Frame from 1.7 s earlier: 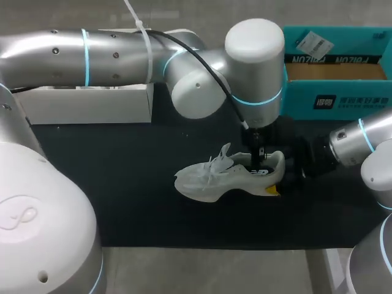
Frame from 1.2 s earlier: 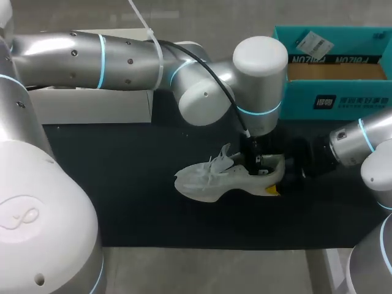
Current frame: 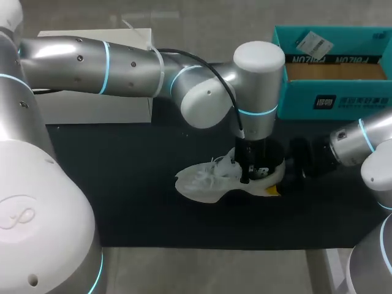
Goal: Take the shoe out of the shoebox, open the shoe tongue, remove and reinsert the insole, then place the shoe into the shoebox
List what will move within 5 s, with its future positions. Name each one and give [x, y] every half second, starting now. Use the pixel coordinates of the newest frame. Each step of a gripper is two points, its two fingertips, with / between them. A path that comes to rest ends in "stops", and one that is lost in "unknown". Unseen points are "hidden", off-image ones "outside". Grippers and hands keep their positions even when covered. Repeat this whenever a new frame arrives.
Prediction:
robot's left gripper: [245, 187]/[245, 187] [244, 186]/[244, 190] [244, 179]/[244, 187] [244, 183]/[244, 184] [245, 174]/[245, 174] [242, 169]/[242, 169] [250, 178]/[250, 178] [243, 176]/[244, 184] [243, 178]/[244, 191] [244, 174]/[246, 187] [242, 169]/[246, 183]

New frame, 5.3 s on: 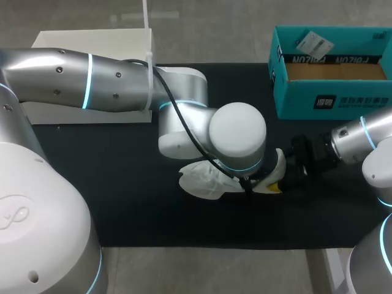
blue and black insole: [234, 175] [233, 174] [233, 173] [233, 172] [233, 171] [233, 170] [233, 170] [233, 170] [233, 170] [233, 170] [237, 163]
robot's left gripper: [241, 168]/[246, 184] [242, 173]/[246, 183] [243, 177]/[243, 177] [243, 175]/[243, 175] [243, 164]/[243, 164] [244, 157]/[244, 157] [241, 152]/[241, 152] [247, 158]/[250, 162] [250, 159]/[253, 164] [251, 164]/[251, 164] [252, 152]/[252, 152]

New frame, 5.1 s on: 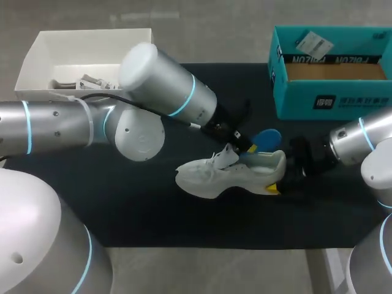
blue and black insole: [238, 161] [253, 147] [273, 125] [290, 96] [296, 85] [302, 87] [296, 96] [283, 111] [273, 121] [264, 129] [261, 132]
robot's left gripper: [253, 149]/[253, 150] [263, 138]/[264, 138] [286, 105]/[286, 105] [303, 66]/[303, 66] [304, 63]/[304, 63] [304, 63]/[304, 63] [309, 62]/[309, 62] [285, 72]/[285, 71] [264, 100]/[264, 100] [256, 100]/[256, 100] [259, 99]/[259, 99]

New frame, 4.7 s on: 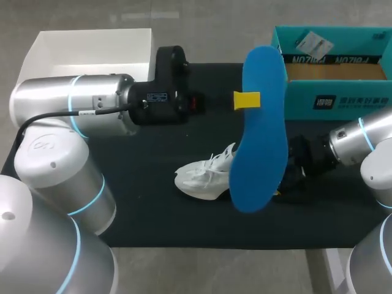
robot's right gripper: [268, 192]/[266, 170] [267, 193]/[266, 170] [263, 182]/[264, 164] [269, 178]/[274, 160] [271, 177]/[277, 154] [279, 177]/[281, 153] [278, 176]/[280, 152] [278, 176]/[280, 152] [278, 176]/[280, 152] [278, 176]/[280, 152] [270, 165]/[272, 141]

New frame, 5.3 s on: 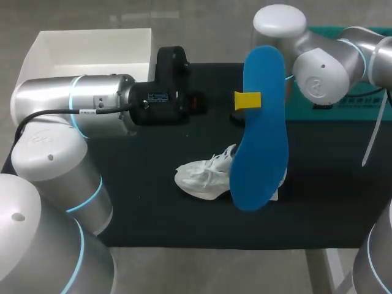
white sneaker: [230, 176] [231, 173] [230, 167] [226, 148] [221, 137] [222, 135] [223, 136] [222, 140] [222, 144] stops
robot's right gripper: [260, 165]/[262, 142] [247, 169]/[247, 155] [248, 163]/[248, 162] [243, 142]/[243, 141] [235, 141]/[236, 141] [237, 145]/[238, 145] [236, 145]/[238, 145] [234, 152]/[235, 152] [235, 156]/[237, 156] [225, 151]/[247, 153] [228, 138]/[256, 136]

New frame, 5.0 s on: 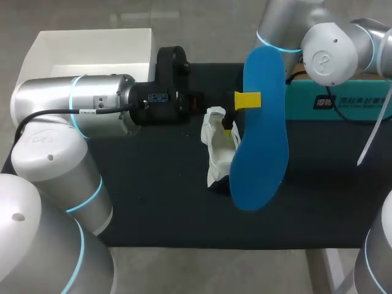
blue and black insole: [261, 132] [261, 132] [261, 132] [261, 132] [261, 132] [261, 132] [258, 122] [254, 107] [250, 94] [247, 84] [240, 97]
robot's left gripper: [259, 100]/[259, 100] [259, 100]/[259, 100] [259, 100]/[259, 100] [259, 100]/[259, 100] [259, 100]/[259, 100] [259, 100]/[259, 100] [259, 100]/[259, 100] [254, 96]/[254, 97] [243, 72]/[243, 72] [242, 78]/[242, 78] [231, 95]/[231, 96]
robot's right gripper: [228, 138]/[256, 136] [226, 137]/[255, 136] [225, 119]/[253, 129] [257, 87]/[279, 106] [279, 64]/[286, 90] [284, 65]/[277, 92] [276, 59]/[272, 88] [274, 55]/[271, 85] stops

